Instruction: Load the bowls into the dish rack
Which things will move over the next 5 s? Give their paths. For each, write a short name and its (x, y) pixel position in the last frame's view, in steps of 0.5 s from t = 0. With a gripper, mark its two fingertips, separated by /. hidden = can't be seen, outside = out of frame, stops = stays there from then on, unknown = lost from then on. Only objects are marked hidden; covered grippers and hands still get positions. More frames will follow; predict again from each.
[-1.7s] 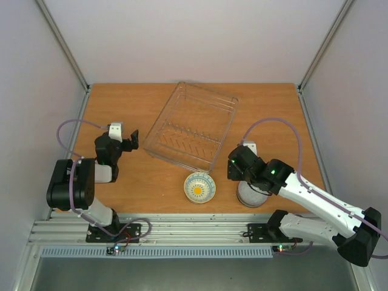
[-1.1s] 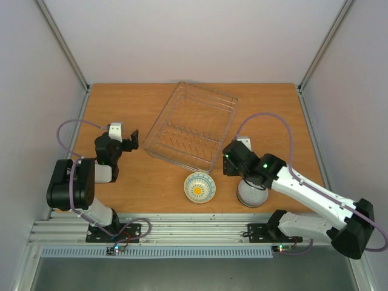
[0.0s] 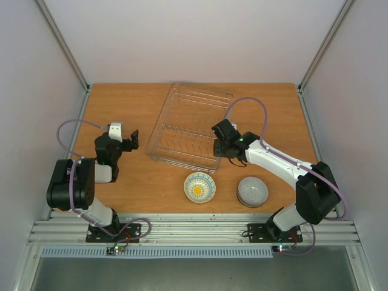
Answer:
wire dish rack: (191, 127) (193, 126) (196, 125) (201, 123) (207, 121) stops
robot's right gripper: (216, 143)/(218, 143) (221, 137)/(223, 136) (226, 132)/(227, 132) (231, 128)/(232, 128) (239, 126)/(241, 125) (232, 124)/(245, 121) (249, 164)/(260, 164) (256, 178)/(264, 179) (257, 179)/(265, 180) (256, 184)/(263, 185) (258, 185)/(260, 185)

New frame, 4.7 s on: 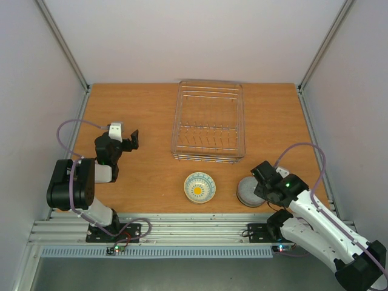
grey speckled bowl: (253, 191) (252, 190) (251, 189) (251, 187) (251, 184) (254, 163) (250, 130) (241, 113) (239, 112) (234, 117) (235, 118)
robot's right gripper: (258, 185)/(262, 186) (258, 184)/(259, 185) (258, 184)/(259, 184) (258, 186)/(260, 186) (259, 186)/(260, 186) (266, 162)/(266, 162) (256, 128)/(257, 128) (247, 107)/(248, 107) (238, 109)/(239, 108) (232, 114)/(232, 113) (234, 114)/(235, 113)

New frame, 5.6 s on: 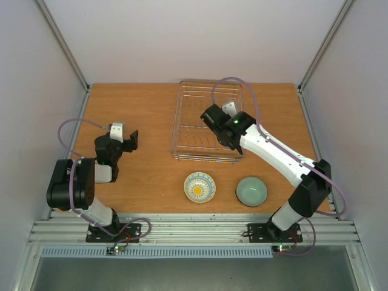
grey speckled bowl: hidden (209, 133) (202, 137) (193, 145) (187, 150) (185, 153) (184, 155) (182, 158) (181, 161) stops
robot's left gripper: (121, 128)/(137, 131) (125, 111)/(138, 116) (165, 129)/(170, 134) (177, 138)/(182, 143) (179, 141)/(185, 146) (183, 146)/(184, 146) (182, 153)/(182, 154) (183, 154)/(183, 155) stops
robot's right gripper: (235, 123)/(236, 123) (218, 122)/(219, 121) (211, 125)/(212, 125) (201, 133)/(202, 132) (194, 137)/(195, 136) (190, 135)/(191, 134) (189, 140)/(201, 129) (183, 154)/(196, 138) (180, 161)/(192, 145) (180, 166)/(190, 152) (180, 167)/(188, 156)

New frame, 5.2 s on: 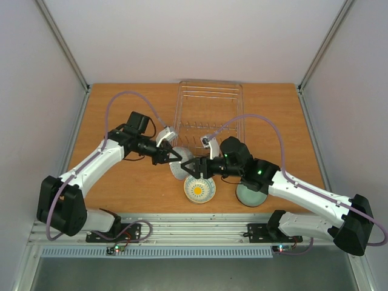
grey speckled bowl: (181, 163) (192, 160) (204, 150) (216, 141) (226, 132) hidden hidden hidden hidden (225, 133) (225, 133)
robot's left gripper: (181, 156)/(182, 157) (179, 148)/(181, 154) (174, 142)/(178, 147) (175, 144)/(179, 149) (176, 144)/(179, 149) (176, 144)/(179, 150) (176, 144)/(179, 150) (176, 145)/(179, 150) (178, 147)/(181, 152) (195, 168)/(197, 174) (194, 171)/(196, 178)
robot's right gripper: (180, 167)/(188, 156) (187, 162)/(198, 151) (206, 138)/(222, 129) (215, 135)/(229, 126) (215, 133)/(227, 124) (214, 131)/(225, 122) (212, 134)/(225, 123) (209, 128)/(229, 115) (223, 152)/(237, 144) (215, 178)/(227, 170) (218, 178)/(231, 171)

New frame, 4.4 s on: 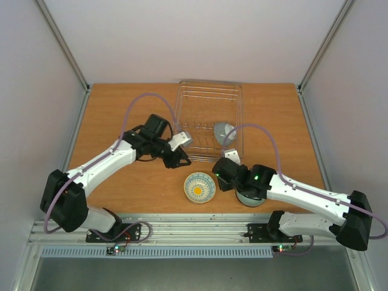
blue and yellow patterned bowl: (199, 187) (199, 187) (199, 187) (199, 188) (198, 189) (194, 190) stops
robot's left gripper: (189, 157)/(191, 163) (195, 175)/(197, 181) (194, 168)/(196, 175) (195, 174)/(195, 178) (197, 174)/(197, 175) (193, 176)/(194, 176) (191, 173)/(191, 174) (192, 176)/(192, 176) stops
robot's right gripper: (214, 175)/(226, 167) (218, 178)/(230, 171) (218, 178)/(230, 172) (218, 179)/(231, 173) (218, 179)/(231, 173) (214, 179)/(228, 171) (203, 183)/(216, 172) stops

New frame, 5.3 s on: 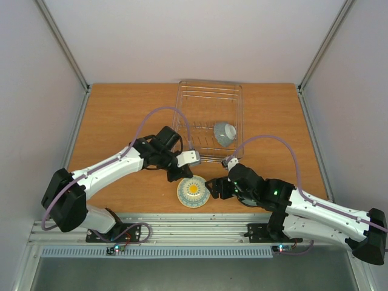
robot's left gripper: (193, 175)/(193, 175) (192, 174)/(192, 174) (187, 171)/(187, 171) stops
robot's right gripper: (202, 185)/(215, 174) (199, 189)/(212, 177) (195, 192)/(207, 178) (196, 191)/(207, 177) (189, 193)/(198, 179) (187, 197)/(193, 183) (187, 198)/(193, 185) (189, 195)/(193, 186) (190, 192)/(194, 186) (191, 191)/(194, 186) (196, 189)/(197, 187)

